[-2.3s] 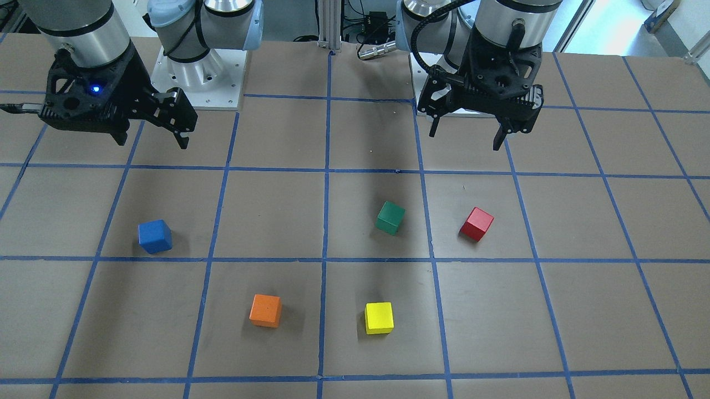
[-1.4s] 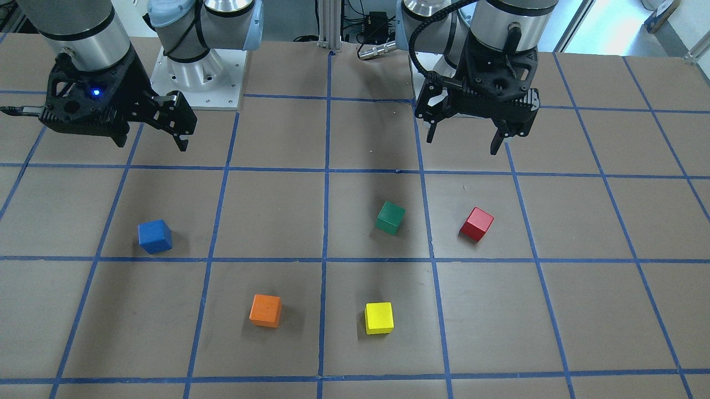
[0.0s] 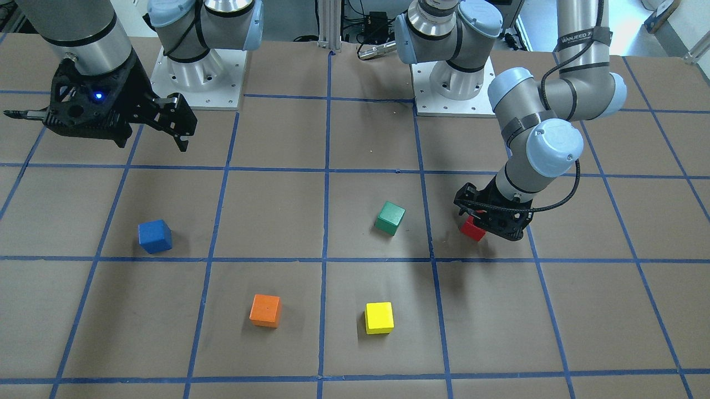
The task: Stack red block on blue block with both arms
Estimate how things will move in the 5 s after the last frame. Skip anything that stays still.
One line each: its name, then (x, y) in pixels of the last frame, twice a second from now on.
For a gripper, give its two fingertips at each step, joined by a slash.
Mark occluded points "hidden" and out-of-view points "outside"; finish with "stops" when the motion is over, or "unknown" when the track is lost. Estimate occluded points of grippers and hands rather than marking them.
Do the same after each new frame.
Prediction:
red block: (477, 224) (475, 226) (459, 234) (425, 245) (349, 247) (346, 250) (342, 253) stops
robot's left gripper: (499, 226)/(463, 212) (490, 229)/(456, 216) (487, 239)/(465, 231) (434, 250)/(409, 244) (365, 249)/(341, 246) (352, 253)/(324, 251) (385, 250)/(341, 245) (462, 209)/(411, 198) (520, 151)/(464, 142) (526, 145)/(471, 137) (526, 145)/(470, 138)
robot's right gripper: (184, 148)/(128, 144) (185, 148)/(129, 145) (184, 150)/(129, 147) (187, 151)/(132, 148) (188, 152)/(134, 149) (187, 152)/(133, 148) (186, 153)/(132, 150) (186, 166)/(132, 162) (216, 206)/(164, 206) (288, 237)/(238, 242) (333, 246)/(288, 248)

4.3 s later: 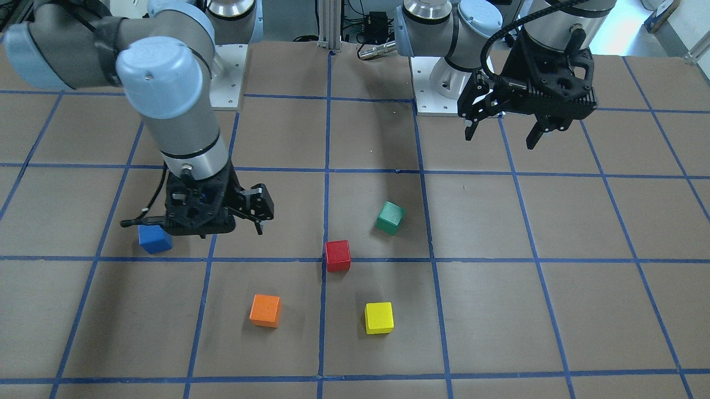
red block: (338, 255) (338, 255) (338, 255) (338, 255) (338, 255) (338, 255) (335, 251) (316, 239) (249, 230) (182, 220) (148, 217)
robot's right gripper: (256, 227)/(204, 230) (321, 243)/(274, 246) (345, 248)/(302, 251) (353, 250)/(311, 252) (355, 252)/(315, 252) (353, 253)/(317, 252) (350, 253)/(326, 253) (329, 244)/(303, 243) (244, 228)/(214, 226) (174, 213)/(144, 214) (146, 206)/(118, 210)

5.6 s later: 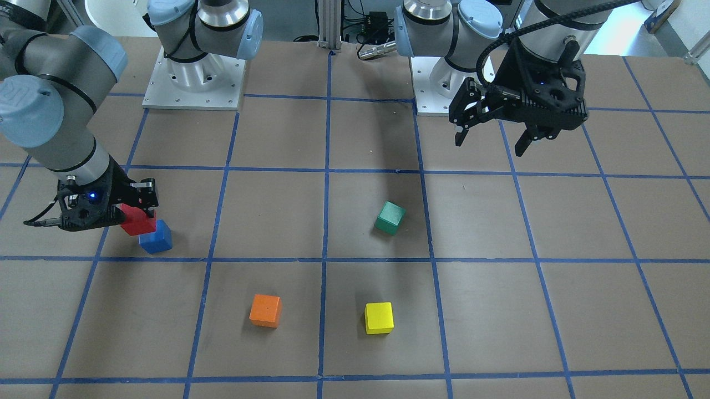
robot's right gripper: (151, 214)/(124, 218) (151, 215)/(124, 220) (157, 218)/(131, 223) (156, 222)/(129, 227) (156, 222)/(130, 228) (156, 224)/(130, 230) (156, 225)/(129, 231) (157, 222)/(114, 230) (141, 216)/(91, 223) (147, 199)/(91, 200) (183, 176)/(127, 172)

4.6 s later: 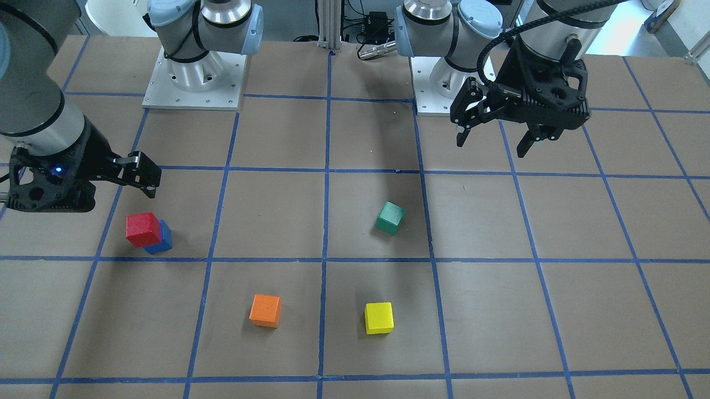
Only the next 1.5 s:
robot's right gripper: (151, 195)/(96, 195) (188, 174)/(133, 170) (205, 166)/(150, 161) (201, 162)/(146, 158)

